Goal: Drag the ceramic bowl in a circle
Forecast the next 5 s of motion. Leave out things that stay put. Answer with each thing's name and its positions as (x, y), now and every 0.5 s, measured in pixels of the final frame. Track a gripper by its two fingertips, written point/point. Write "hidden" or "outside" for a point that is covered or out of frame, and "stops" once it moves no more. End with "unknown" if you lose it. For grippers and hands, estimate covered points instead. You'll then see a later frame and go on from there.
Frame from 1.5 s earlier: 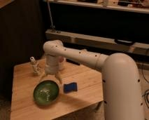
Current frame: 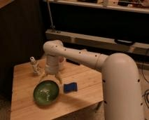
green ceramic bowl: (46, 93) (46, 93) (46, 93) (46, 93) (46, 93) (46, 93) (46, 93) (45, 93) (43, 95) (43, 95) (41, 95)
robot's right gripper: (58, 85)/(40, 84) (58, 85)/(40, 84) (63, 85)/(45, 84) (74, 88)/(56, 88) (72, 90)/(55, 89) (68, 93)/(51, 93) (64, 93)/(51, 93) (58, 93)/(55, 93) (60, 94)/(52, 94) (63, 94)/(48, 94) (62, 93)/(46, 95)

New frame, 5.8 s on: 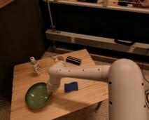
green ceramic bowl: (38, 95) (38, 91) (42, 89) (51, 91) (57, 96) (45, 109) (31, 107) (35, 95) (46, 87) (56, 97) (55, 109)
robot's right gripper: (49, 94)/(47, 94) (46, 92)/(45, 92) (53, 83)/(52, 83) (64, 85)/(63, 85) (68, 92)/(67, 93) (57, 106)/(56, 106) (42, 103)/(41, 103) (46, 91)/(45, 91) (57, 83)/(56, 83) (67, 93)/(66, 93) (67, 106)/(66, 107)

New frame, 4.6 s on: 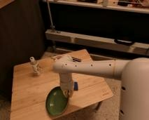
green ceramic bowl: (57, 101) (54, 111) (40, 108) (45, 100) (50, 91) (55, 83) (55, 94) (50, 107) (38, 106) (33, 100) (44, 86)
robot's right gripper: (68, 97)/(67, 97) (66, 107)/(64, 107) (52, 103)/(51, 103) (43, 96)/(42, 96) (52, 84)/(51, 84) (66, 83)/(65, 84) (69, 87)/(68, 87) (61, 102)/(60, 103) (47, 106)/(46, 107) (46, 96)/(45, 96) (55, 85)/(54, 85)

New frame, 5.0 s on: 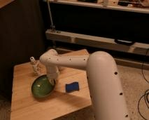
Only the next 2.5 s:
green ceramic bowl: (44, 86) (54, 88) (49, 103) (42, 112) (32, 104) (35, 93)
robot's right gripper: (55, 85)/(54, 85) (65, 87)/(64, 87) (67, 100)/(66, 101) (53, 107)/(52, 108) (43, 99)/(42, 100) (49, 87)/(48, 87)

